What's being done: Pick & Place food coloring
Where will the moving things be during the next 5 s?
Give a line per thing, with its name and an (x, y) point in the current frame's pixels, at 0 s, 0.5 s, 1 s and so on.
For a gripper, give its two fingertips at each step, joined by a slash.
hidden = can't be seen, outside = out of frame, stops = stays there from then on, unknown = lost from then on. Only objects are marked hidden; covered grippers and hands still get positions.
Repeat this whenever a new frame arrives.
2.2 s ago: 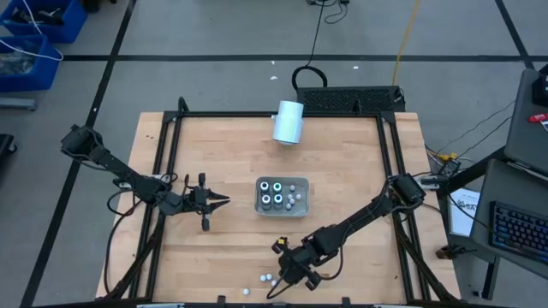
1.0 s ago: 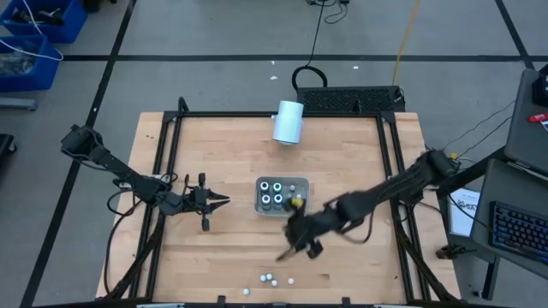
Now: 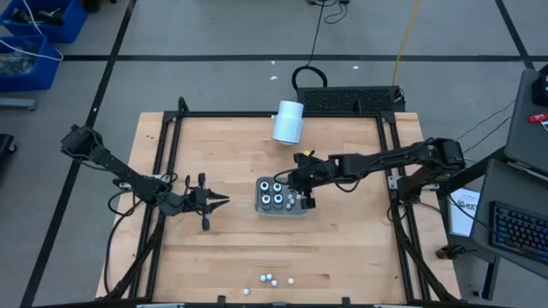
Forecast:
robot's left gripper: (231, 198)/(231, 201) (231, 198)/(231, 201) (231, 198)/(231, 201) (231, 198)/(231, 201) (231, 198)/(231, 201) (231, 198)/(231, 201) (231, 197)/(231, 200) (235, 203)/(235, 206) (257, 248)/(257, 251) (256, 297)/(256, 303) (246, 285)/(247, 301)
robot's right gripper: (286, 185)/(286, 183) (282, 188)/(282, 186) (283, 191)/(282, 189) (282, 189)/(282, 184) (293, 180)/(292, 175) (321, 178)/(321, 177) (331, 180)/(331, 180) stops

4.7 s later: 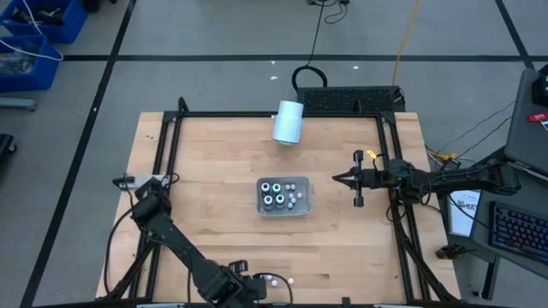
robot's left gripper: (251, 294)/(252, 306) (245, 282)/(246, 297) (250, 288)/(249, 303) (250, 286)/(249, 302) (250, 286)/(249, 301) (248, 293)/(248, 298) (264, 275)/(263, 279) (297, 191)/(297, 195) (303, 184)/(302, 187) (307, 186)/(307, 189) (307, 186)/(306, 189)

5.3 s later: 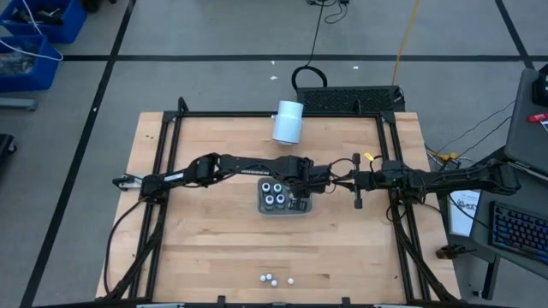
robot's left gripper: (307, 187)/(306, 190) (306, 187)/(306, 190) (306, 175)/(304, 187) (260, 152)/(261, 165) (222, 162)/(222, 162) (225, 184)/(225, 184) (220, 180)/(220, 180) (222, 178)/(222, 179) (220, 174)/(220, 174) (218, 177)/(218, 177) (213, 180)/(213, 181)

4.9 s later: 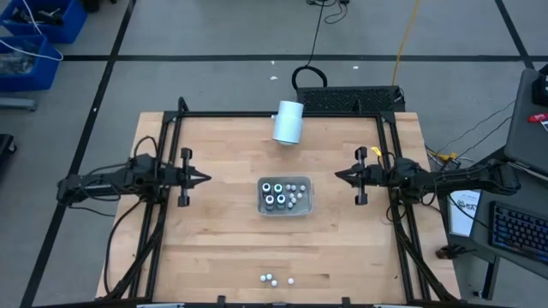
robot's right gripper: (336, 175)/(336, 175) (336, 177)/(336, 177) (336, 174)/(336, 174) (322, 186)/(322, 186) (296, 233)/(296, 233) (281, 265)/(281, 265) (284, 283)/(283, 282) (286, 289)/(283, 277) stops

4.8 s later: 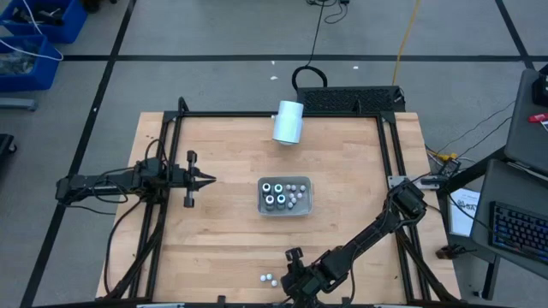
small white-capped food coloring bottle: (288, 188) (288, 188) (288, 188) (288, 188) (288, 188) (288, 188) (288, 188) (288, 188) (288, 188) (299, 188) (301, 188)
gray plastic tray with bottles: (284, 196) (284, 196) (284, 196) (284, 196) (284, 196) (284, 196) (284, 196) (284, 196) (284, 196) (295, 196) (296, 196)
robot's right gripper: (289, 287)/(286, 277) (289, 286)/(288, 281) (286, 275)/(285, 272) (298, 247)/(298, 244) (324, 213)/(325, 210) (310, 204)/(310, 201) (297, 192)/(298, 190) (296, 197)/(297, 195) (296, 198)/(297, 196) stops

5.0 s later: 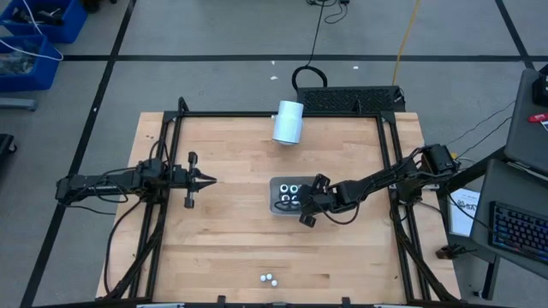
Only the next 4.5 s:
robot's left gripper: (218, 180)/(218, 182) (218, 180)/(218, 182) (218, 180)/(218, 182) (218, 176)/(218, 177) (217, 175)/(217, 177) (217, 178)/(217, 180) (224, 203)/(224, 203) (264, 245)/(264, 245) (275, 285)/(275, 289) (263, 268)/(266, 285)
robot's right gripper: (300, 200)/(301, 197) (300, 201)/(302, 196) (309, 199)/(311, 195) (316, 198)/(316, 196) (339, 181)/(339, 181) (342, 189)/(342, 189) stops

